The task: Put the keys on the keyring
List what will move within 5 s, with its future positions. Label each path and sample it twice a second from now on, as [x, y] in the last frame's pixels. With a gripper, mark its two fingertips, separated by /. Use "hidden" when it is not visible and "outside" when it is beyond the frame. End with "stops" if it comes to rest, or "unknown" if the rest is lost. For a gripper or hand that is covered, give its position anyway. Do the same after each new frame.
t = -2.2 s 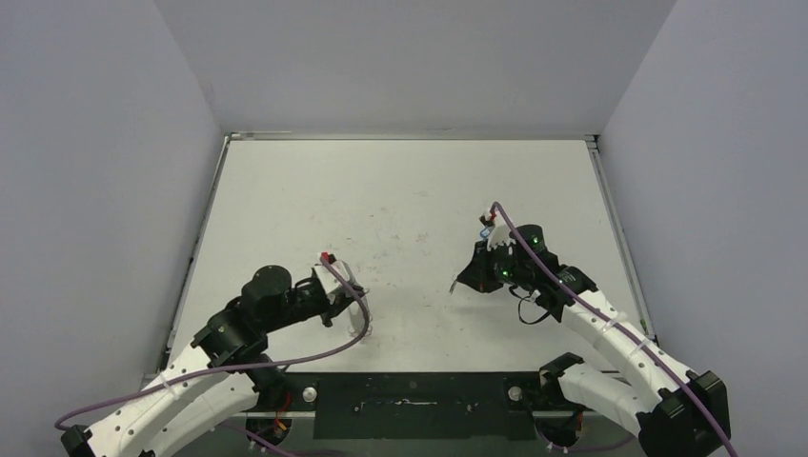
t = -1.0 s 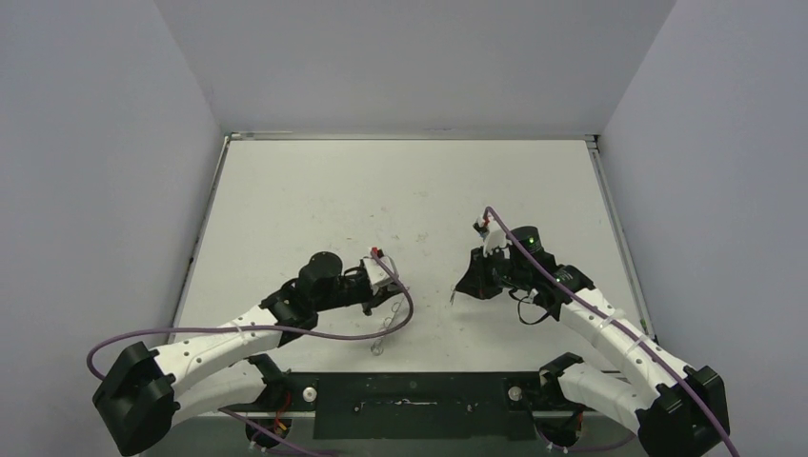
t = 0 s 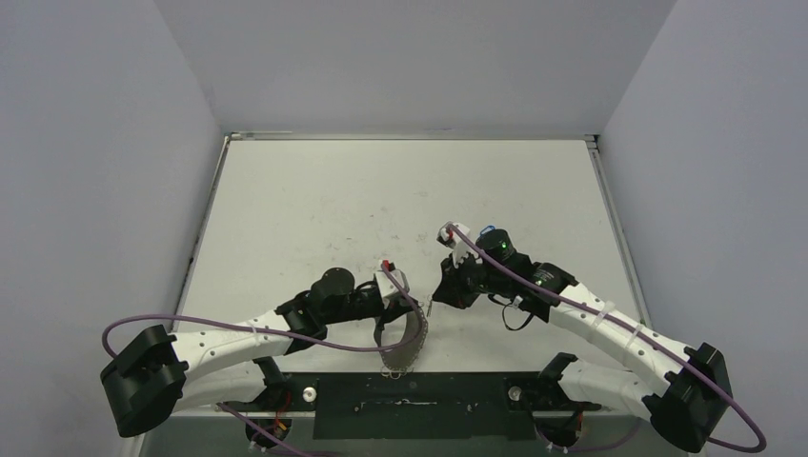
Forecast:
small key with dark head: [431, 306] [428, 306] [426, 308] [425, 307] [421, 310] [412, 315] [410, 314] [409, 315] hidden hidden hidden
robot's left gripper: [418, 302]/[419, 305] [417, 302]/[418, 304] [417, 302]/[418, 305] [417, 301]/[418, 304] [412, 299]/[413, 302] [406, 305]/[407, 308] [406, 304]/[407, 307] [406, 304]/[407, 307] [398, 299]/[402, 311] [399, 298]/[403, 312] [410, 304]/[412, 315]
robot's right gripper: [433, 297]/[435, 295] [430, 304]/[432, 302] [425, 302]/[426, 299] [429, 301]/[430, 299] [425, 301]/[436, 281] [413, 312]/[417, 287] [408, 309]/[410, 297] [407, 309]/[407, 305] [410, 304]/[410, 300] [413, 309]/[413, 306] [412, 313]/[412, 310]

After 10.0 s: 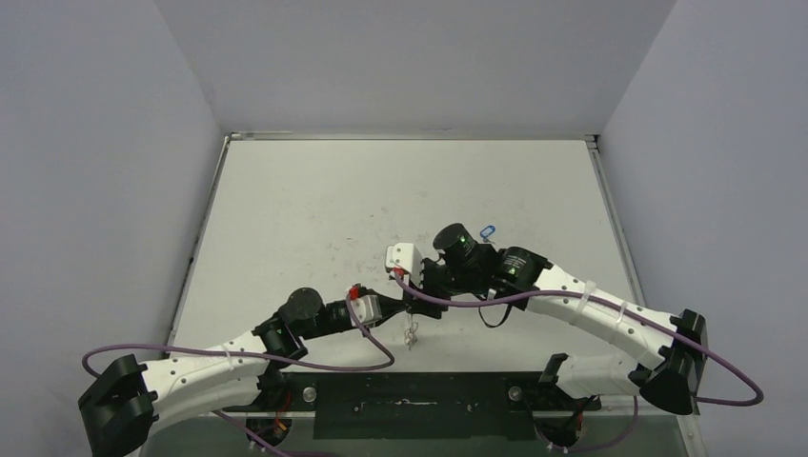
robot's left gripper: [409, 302]/[409, 305] [405, 301]/[406, 304] [406, 304]/[407, 308] [405, 305]/[406, 308] [394, 292]/[399, 305] [401, 290]/[405, 303] [411, 295]/[413, 304] [412, 298]/[413, 301] [406, 297]/[407, 300] stops
robot's right gripper: [407, 310]/[409, 292] [416, 315]/[415, 294] [405, 309]/[403, 294] [404, 307]/[403, 303] [409, 300]/[409, 296] [411, 302]/[411, 298] [410, 303]/[410, 299] [410, 302]/[411, 292] [414, 299]/[417, 277] [408, 303]/[409, 289] [410, 300]/[410, 297]

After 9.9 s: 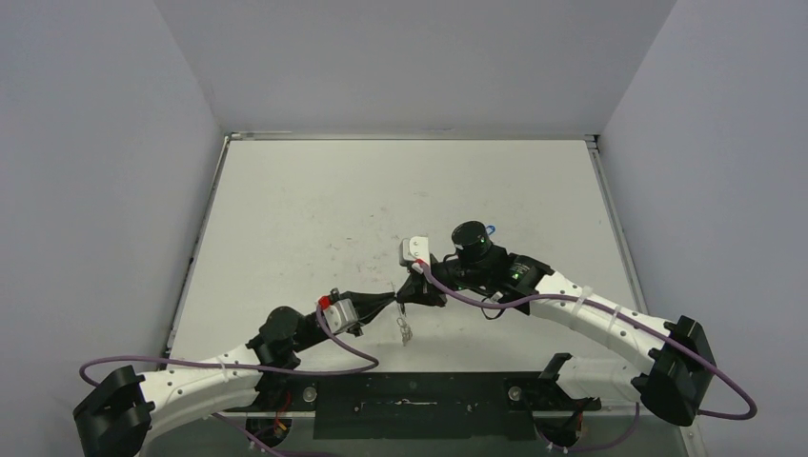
robot's right gripper: [397, 298]/[397, 295] [401, 297]/[401, 294] [401, 303]/[401, 299] [398, 306]/[398, 303] [397, 312]/[398, 289] [406, 304]/[407, 283] [401, 302]/[401, 294] [401, 300]/[401, 297] [399, 302]/[399, 299] [397, 308]/[397, 304] [408, 303]/[411, 280]

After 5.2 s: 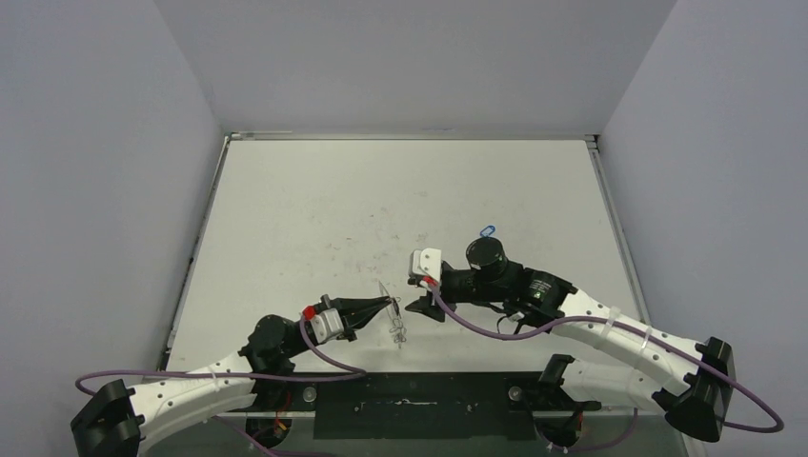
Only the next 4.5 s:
robot's right gripper: [405, 306]/[407, 283] [393, 309]/[392, 293] [392, 303]/[391, 299] [400, 294]/[400, 291] [396, 303]/[396, 300] [395, 305]/[396, 302] [394, 309]/[395, 294] [400, 297]/[402, 282] [397, 300]/[397, 294] [395, 300]/[395, 297]

